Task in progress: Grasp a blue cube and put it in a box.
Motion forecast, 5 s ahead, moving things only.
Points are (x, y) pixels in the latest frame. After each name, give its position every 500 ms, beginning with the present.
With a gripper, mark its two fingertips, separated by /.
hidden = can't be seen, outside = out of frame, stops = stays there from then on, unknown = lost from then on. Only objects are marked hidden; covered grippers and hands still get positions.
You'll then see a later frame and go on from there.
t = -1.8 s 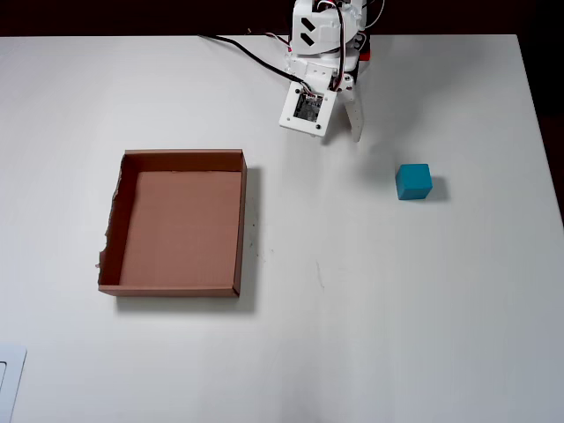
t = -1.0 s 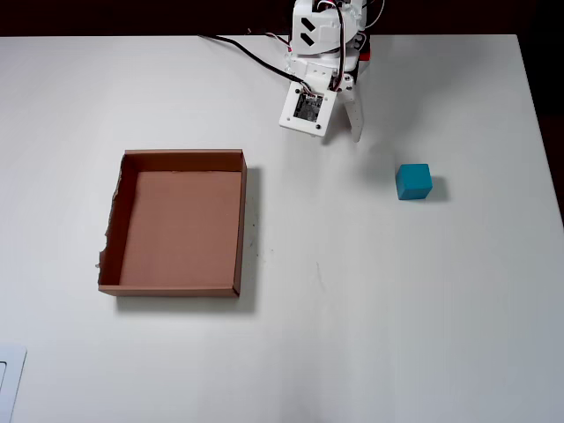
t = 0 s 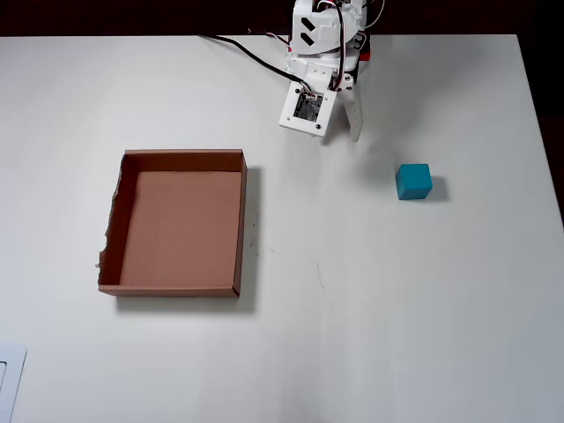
white robot gripper: (355, 141)/(316, 131) (366, 122)/(324, 114) (377, 103)/(333, 97) (405, 100)/(358, 100) (451, 136)/(405, 140) (450, 166)/(407, 167) (442, 178)/(401, 176) (436, 184)/(397, 181) (434, 186)/(398, 182) (431, 187)/(399, 184) (428, 187)/(397, 182)

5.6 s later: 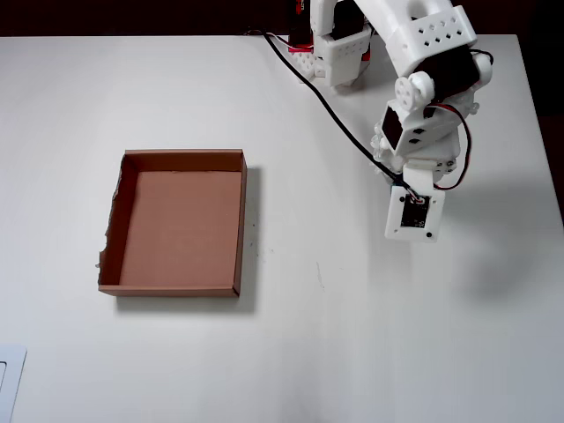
blue cube: (408, 179) (376, 173) (304, 178) (263, 186) (223, 194) (190, 202) (190, 205) stops
white robot gripper: (425, 185)/(393, 179) (394, 181)/(360, 168) (324, 187)/(290, 167) (278, 197)/(252, 175) (232, 208)/(215, 183) (196, 217)/(185, 190) (195, 223)/(184, 195) (195, 229)/(183, 200) (208, 234)/(181, 199) (239, 196)/(203, 165) (269, 167)/(229, 142)

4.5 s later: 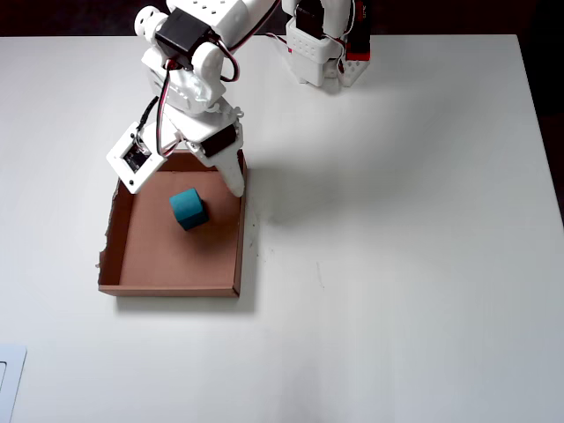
white robot gripper: (239, 196)/(203, 165) (269, 167)/(229, 142) (298, 138)/(255, 119) (318, 125)/(273, 110) (323, 135)/(280, 122) (329, 139)/(287, 126) (335, 140)/(293, 128) (340, 141)/(299, 130) stops

